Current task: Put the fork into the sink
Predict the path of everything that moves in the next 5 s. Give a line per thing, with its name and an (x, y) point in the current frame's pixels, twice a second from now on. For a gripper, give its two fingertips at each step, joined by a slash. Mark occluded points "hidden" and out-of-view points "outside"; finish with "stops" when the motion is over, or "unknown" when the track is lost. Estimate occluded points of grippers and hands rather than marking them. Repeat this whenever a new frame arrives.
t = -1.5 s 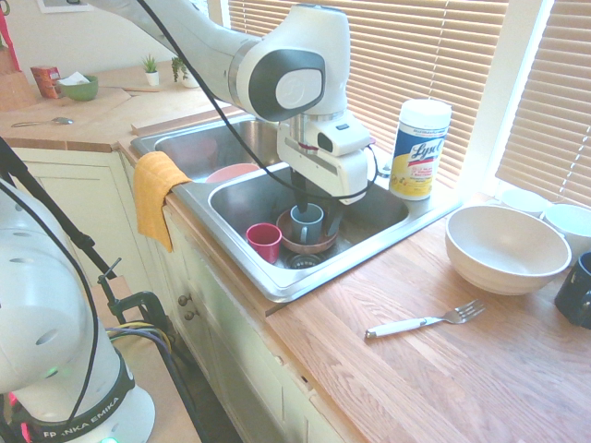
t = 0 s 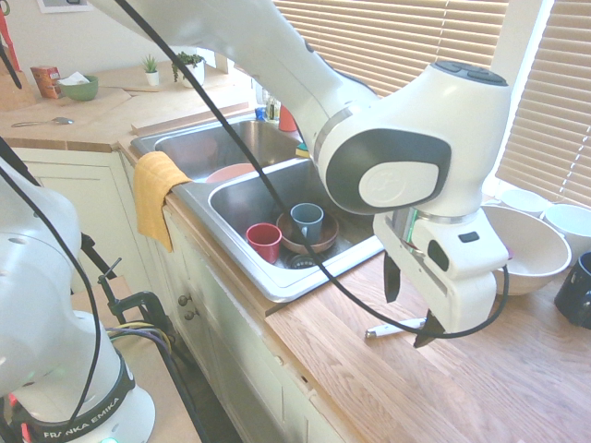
white-handled fork: (426, 321) (426, 321) (426, 321) (426, 323) (427, 325) (424, 287) (372, 216) (335, 200) (316, 219) (314, 231) (316, 239)
gripper: (421, 339)/(392, 298) (416, 341)/(389, 302) (415, 340)/(391, 306) (410, 333)/(397, 315) (407, 328)/(403, 323) (406, 302)/(404, 300) (355, 209)/(354, 208) (328, 199)/(327, 198) (309, 218)/(308, 218) (315, 235)/(314, 235) (314, 243)/(313, 242)

